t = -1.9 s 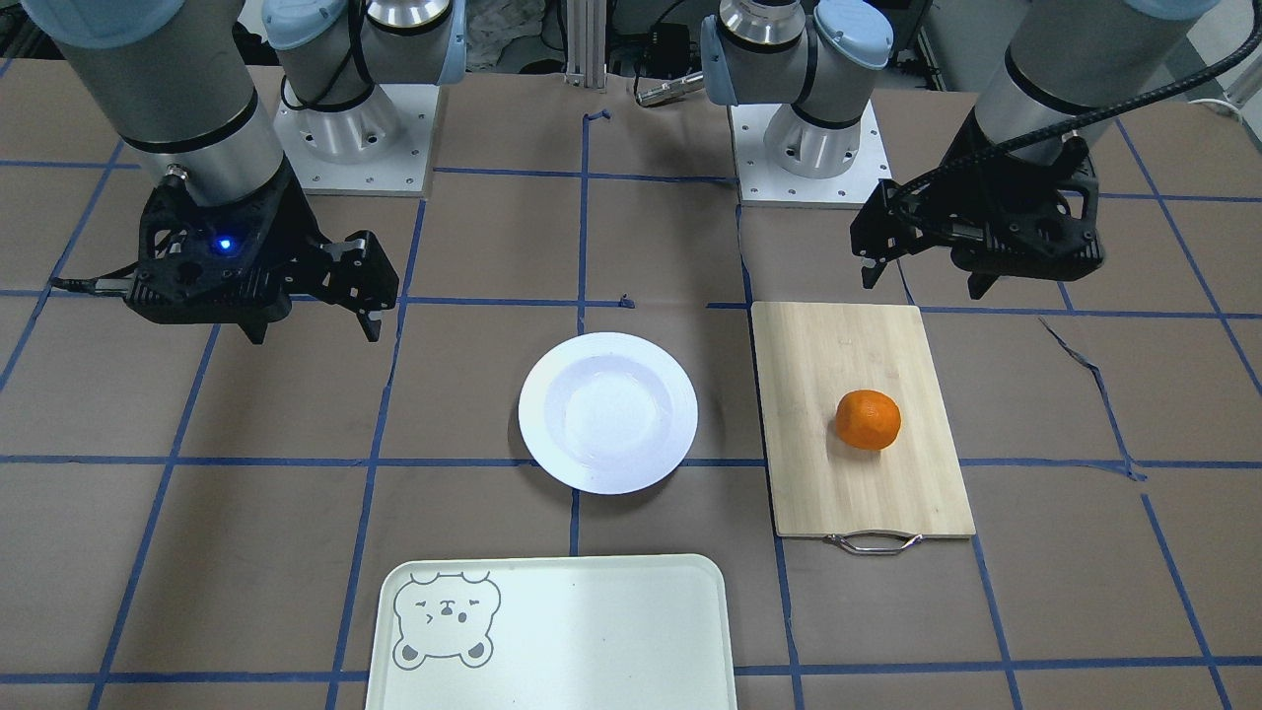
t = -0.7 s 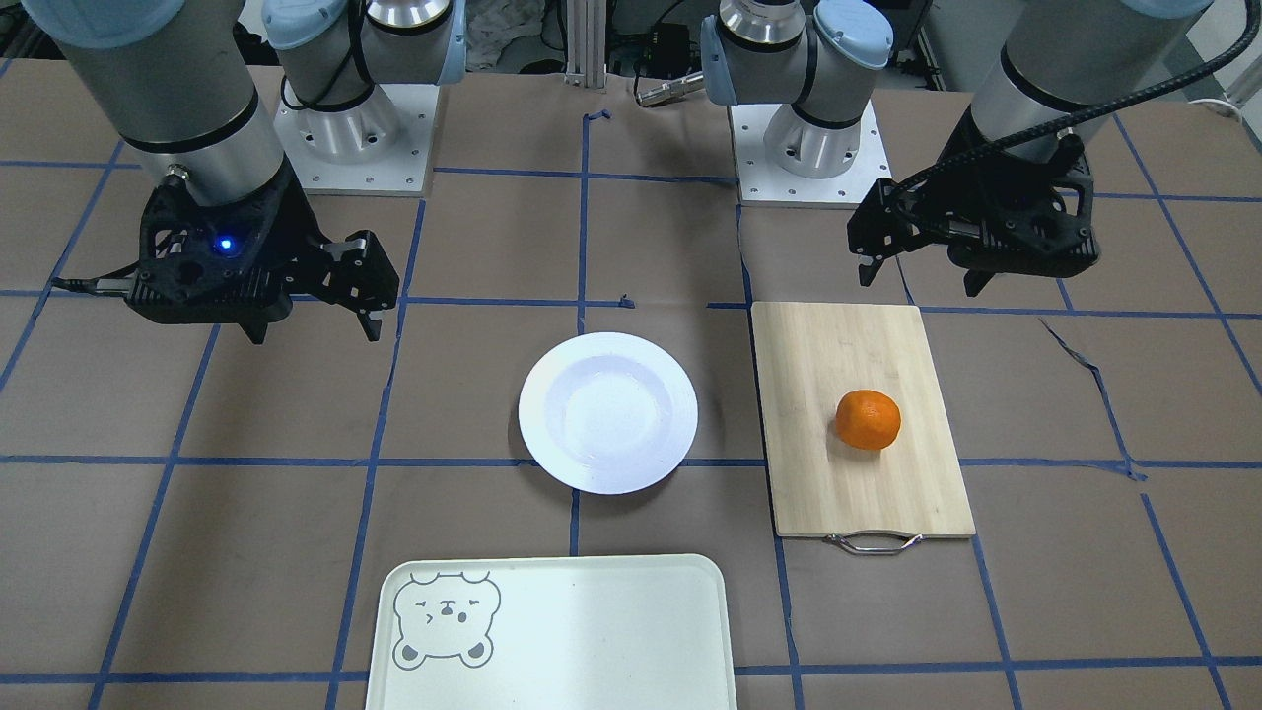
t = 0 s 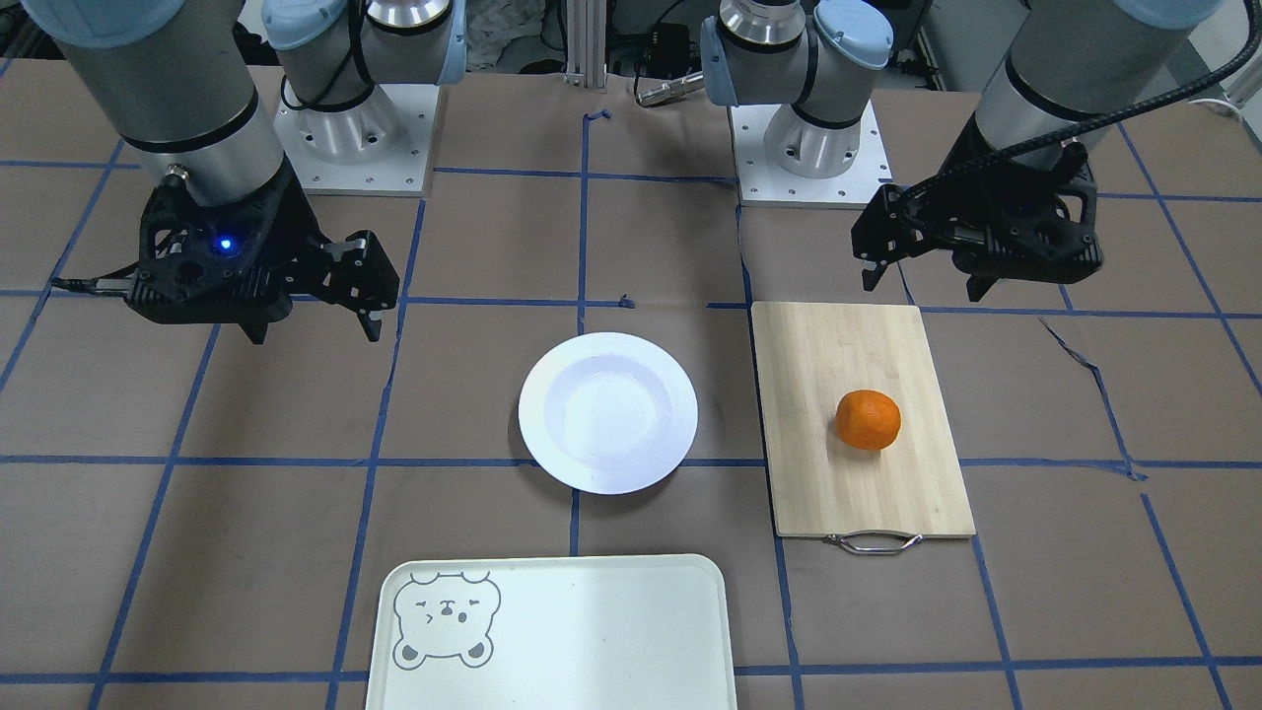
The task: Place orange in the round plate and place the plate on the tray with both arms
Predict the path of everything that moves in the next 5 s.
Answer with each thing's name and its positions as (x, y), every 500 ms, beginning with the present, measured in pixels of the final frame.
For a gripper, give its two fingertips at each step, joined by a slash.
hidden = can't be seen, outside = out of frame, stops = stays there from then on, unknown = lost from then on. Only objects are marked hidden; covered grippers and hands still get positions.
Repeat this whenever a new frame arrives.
orange: (868, 420) (868, 420) (868, 420) (868, 420) (868, 420) (868, 420) (866, 420) (869, 430) (835, 438) (722, 430) (650, 411)
robot's left gripper: (966, 292)/(871, 284) (979, 310)/(882, 302) (975, 318)/(880, 312) (938, 345)/(855, 339) (938, 380)/(865, 380) (922, 409)/(854, 409) (902, 410)/(838, 413) (895, 413)/(846, 419) (866, 425)/(814, 438) (723, 406)/(670, 421) (667, 388)/(614, 400)

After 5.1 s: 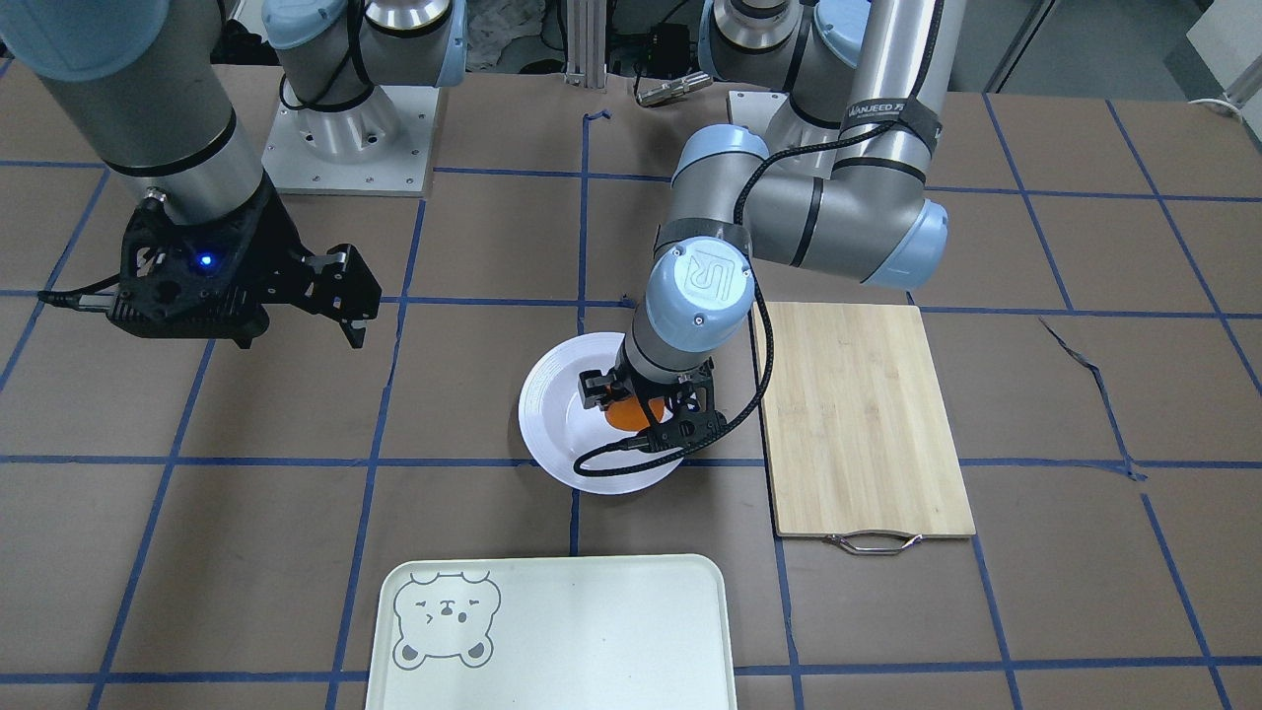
orange: (633, 406) (629, 413) (624, 419) (621, 422) (622, 415) (624, 411) (626, 415) (628, 418) (617, 475) (594, 580) (571, 684)
round white plate: (607, 412) (607, 412) (607, 412) (607, 412) (607, 412) (608, 413) (609, 416) (611, 419) (600, 467) (580, 554) (559, 642)
robot's left gripper: (661, 388)/(608, 401) (678, 393)/(607, 411) (829, 436)/(753, 461) (920, 426)/(848, 459) (948, 397)/(871, 427) (946, 376)/(863, 398) (945, 373)/(859, 389) (948, 363)/(857, 370) (948, 356)/(855, 359) (939, 347)/(847, 345) (936, 345)/(845, 343)
robot's right gripper: (357, 340)/(256, 340) (360, 342)/(263, 342) (423, 376)/(337, 382) (508, 432)/(439, 438) (556, 422)/(492, 425) (568, 418)/(507, 423) (575, 415)/(525, 419) (566, 420)/(552, 422) (547, 440)/(542, 440) (510, 549)/(506, 548) (491, 676)/(487, 675)

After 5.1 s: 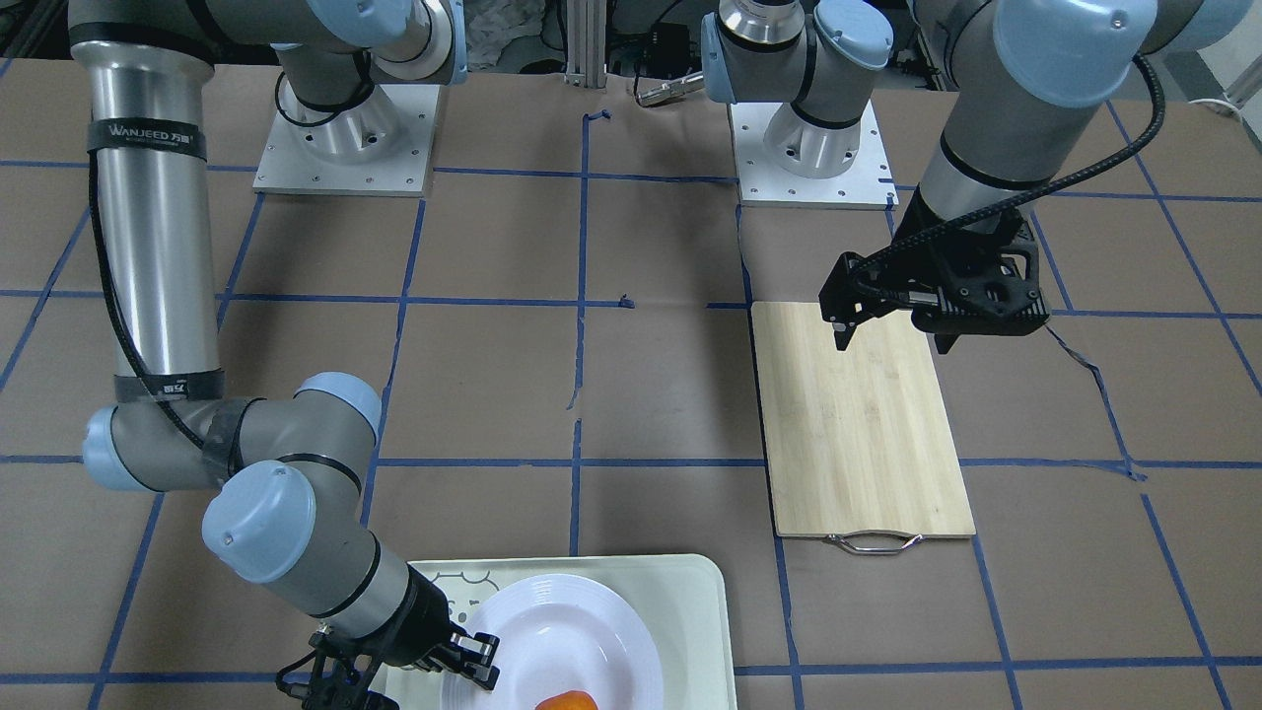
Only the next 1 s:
robot's right gripper: (492, 678)/(486, 677) (478, 673)/(453, 668) (411, 566)/(334, 550)

